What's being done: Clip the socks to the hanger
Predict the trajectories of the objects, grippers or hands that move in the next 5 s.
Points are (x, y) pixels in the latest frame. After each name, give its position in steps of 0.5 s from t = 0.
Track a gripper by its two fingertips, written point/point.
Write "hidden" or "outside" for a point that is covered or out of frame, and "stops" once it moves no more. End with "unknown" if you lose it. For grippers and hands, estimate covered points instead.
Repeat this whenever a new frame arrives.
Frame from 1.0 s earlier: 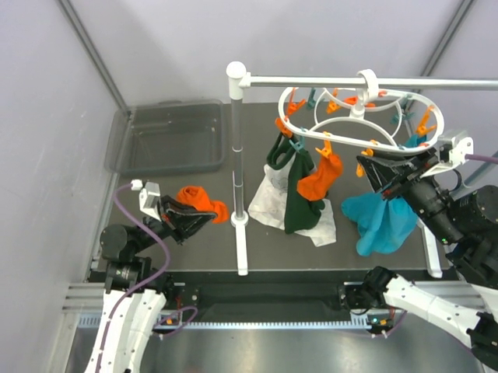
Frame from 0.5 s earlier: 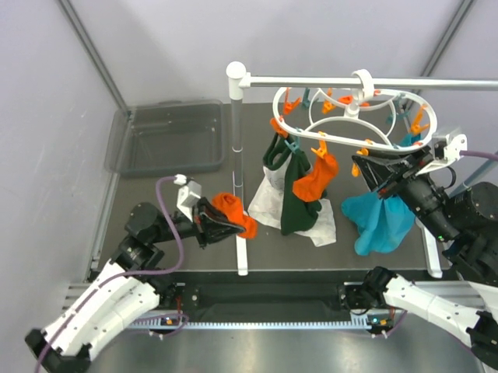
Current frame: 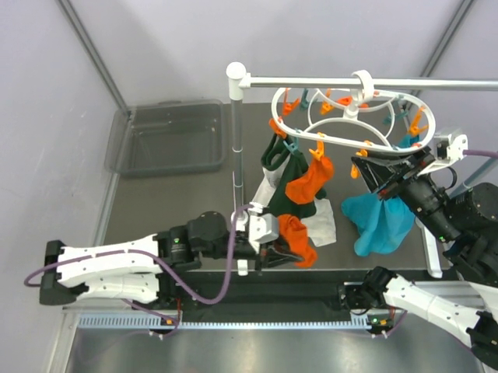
orange sock: (296, 240) (333, 240) (345, 220) (347, 214) (349, 210) (352, 210) (352, 209) (352, 205) (352, 202) (354, 197) (355, 193)
robot's left gripper: (303, 257)/(303, 257) (337, 257)/(337, 257) (352, 239)/(352, 239) (353, 229)/(353, 229) (358, 230)/(358, 230) (360, 229)/(360, 229) (360, 229)/(360, 229) (361, 225)/(361, 225) (362, 220)/(362, 220) (363, 218)/(363, 218) (367, 215)/(367, 215)
robot's right gripper: (352, 154)/(357, 151) (353, 161)/(358, 158) (354, 162)/(358, 159) (355, 163)/(359, 160) (355, 164)/(359, 161) stops

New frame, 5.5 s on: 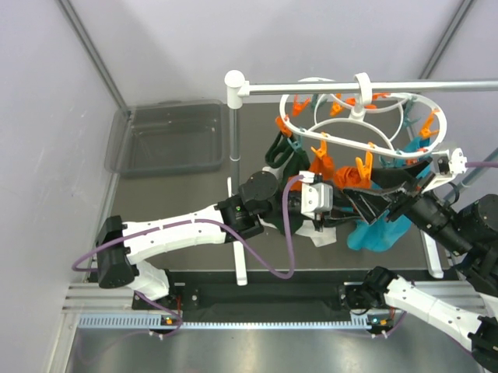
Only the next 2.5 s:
orange sock: (356, 187) (358, 183) (360, 179) (339, 178) (353, 170) (359, 168)
white round clip hanger: (362, 120) (365, 122) (370, 123) (364, 124) (370, 121) (372, 122)
robot's left gripper: (368, 207)/(368, 215) (352, 196)/(357, 226) (336, 197)/(342, 228) (323, 203)/(328, 233) (316, 212)/(320, 241) (261, 225)/(268, 246)
robot's right gripper: (343, 185)/(362, 169) (353, 192)/(376, 172) (348, 214)/(366, 189) (346, 259)/(348, 221) (348, 285)/(340, 245) (296, 245)/(305, 225)

